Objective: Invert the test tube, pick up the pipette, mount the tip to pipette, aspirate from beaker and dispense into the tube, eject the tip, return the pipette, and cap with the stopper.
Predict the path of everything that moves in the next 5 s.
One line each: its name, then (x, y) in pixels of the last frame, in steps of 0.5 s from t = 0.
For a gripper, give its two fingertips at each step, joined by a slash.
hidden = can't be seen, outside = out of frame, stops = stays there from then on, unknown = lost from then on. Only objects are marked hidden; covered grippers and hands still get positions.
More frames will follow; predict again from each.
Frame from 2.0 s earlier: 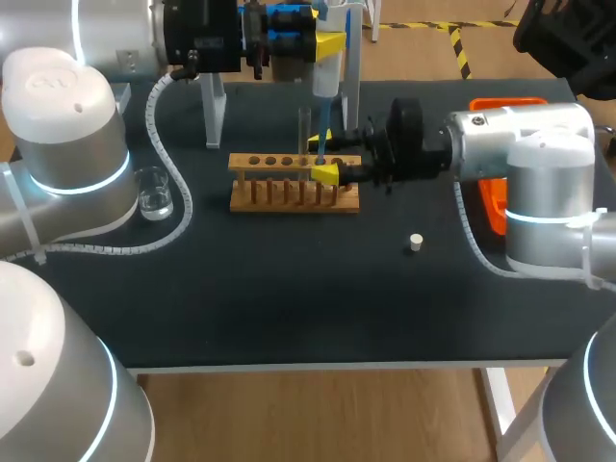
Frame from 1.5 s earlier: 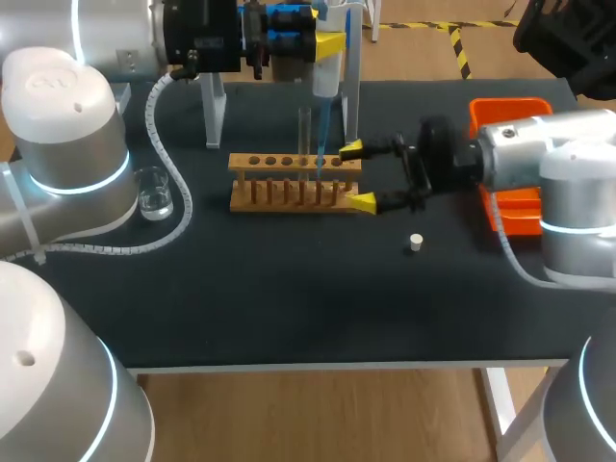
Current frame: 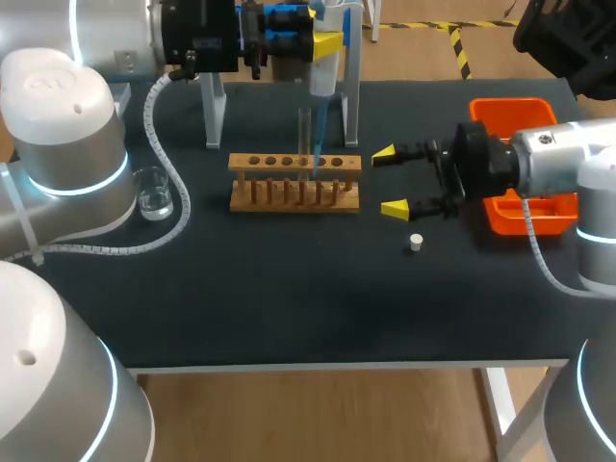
white pipette with blue tip: (324, 65) (254, 76) (183, 87) (135, 93) (126, 91) stops
robot's left gripper: (340, 23)/(343, 35) (275, 45)/(279, 57) (191, 59)/(197, 71) (137, 65)/(143, 77) (128, 61)/(133, 73) stops
robot's right gripper: (377, 207)/(369, 164) (377, 207)/(368, 164) (377, 207)/(368, 164) (377, 207)/(368, 164) (377, 207)/(368, 164) (377, 207)/(368, 164) (377, 207)/(368, 164) (377, 207)/(368, 164) (377, 207)/(368, 164) (353, 219)/(343, 174) (282, 231)/(279, 183)

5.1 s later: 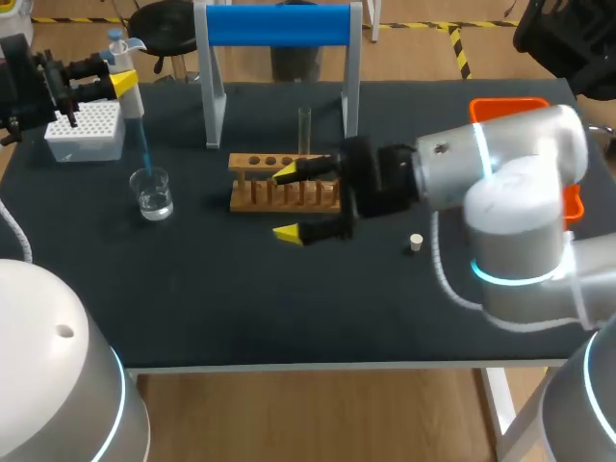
white pipette with blue tip: (128, 90) (128, 90) (128, 90) (128, 90) (128, 90) (128, 90) (127, 96) (127, 102) (129, 108) (132, 117) (134, 122)
robot's left gripper: (130, 61)/(135, 71) (130, 61)/(135, 71) (130, 61)/(135, 71) (130, 61)/(135, 71) (130, 61)/(135, 71) (130, 61)/(135, 71) (130, 64)/(134, 74) (130, 75)/(135, 84) (129, 80)/(134, 89) (133, 89)/(138, 98) (135, 96)/(140, 105)
robot's right gripper: (271, 232)/(270, 184) (233, 227)/(245, 184) (206, 224)/(223, 184) (187, 222)/(207, 184) (180, 223)/(203, 185) stops

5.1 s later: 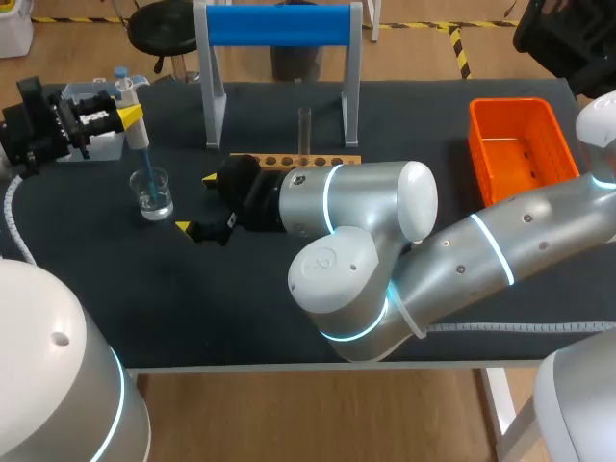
robot's right gripper: (177, 225)/(200, 186) (177, 225)/(200, 186) (177, 225)/(200, 186) (175, 224)/(198, 185) (168, 203)/(190, 160) (179, 158)/(200, 114) (181, 125)/(196, 82) (174, 101)/(175, 77) (153, 82)/(153, 82) (134, 70)/(134, 70) (115, 68)/(115, 68)

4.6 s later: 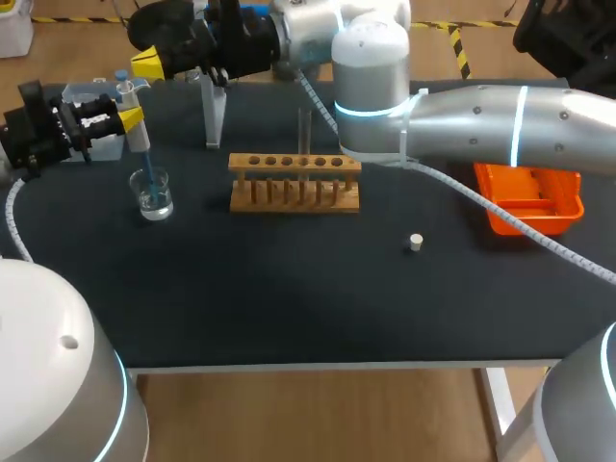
robot's right gripper: (129, 69)/(129, 69) (114, 70)/(114, 70) (107, 70)/(107, 70) (101, 71)/(101, 71) (102, 75)/(102, 75) (102, 76)/(102, 76) (103, 81)/(103, 81) (106, 91)/(106, 91) (100, 76)/(100, 76) (131, 58)/(130, 34) (220, 68)/(219, 31)

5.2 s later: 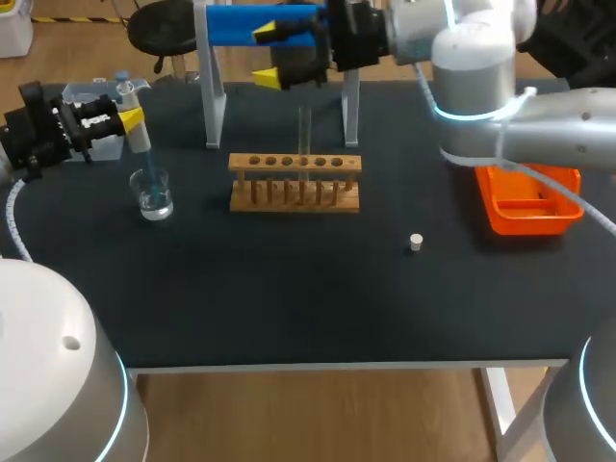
robot's right gripper: (253, 77)/(252, 42) (300, 101)/(297, 66) (311, 125)/(306, 89) (309, 140)/(304, 105) (303, 149)/(299, 114) (296, 157)/(294, 121) (291, 158)/(290, 122) (292, 151)/(288, 115) (295, 153)/(288, 118) stops

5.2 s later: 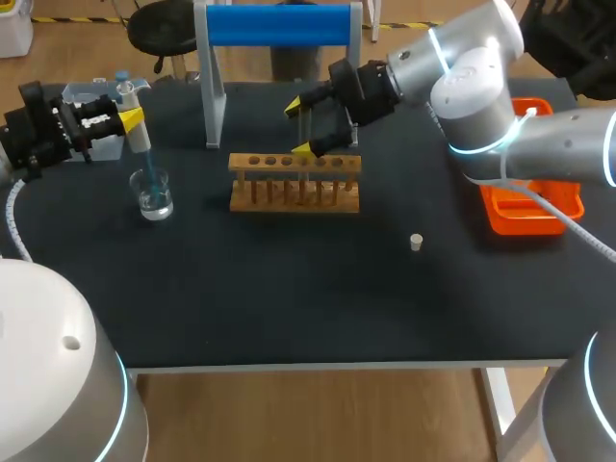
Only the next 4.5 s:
white pipette with blue tip: (135, 127) (135, 127) (135, 127) (138, 80) (156, 25) (181, 4) (200, 0) (232, 0) (267, 0) (286, 0)
robot's left gripper: (136, 99)/(141, 108) (136, 99)/(141, 108) (136, 99)/(141, 108) (136, 61)/(141, 71) outside outside outside outside outside outside

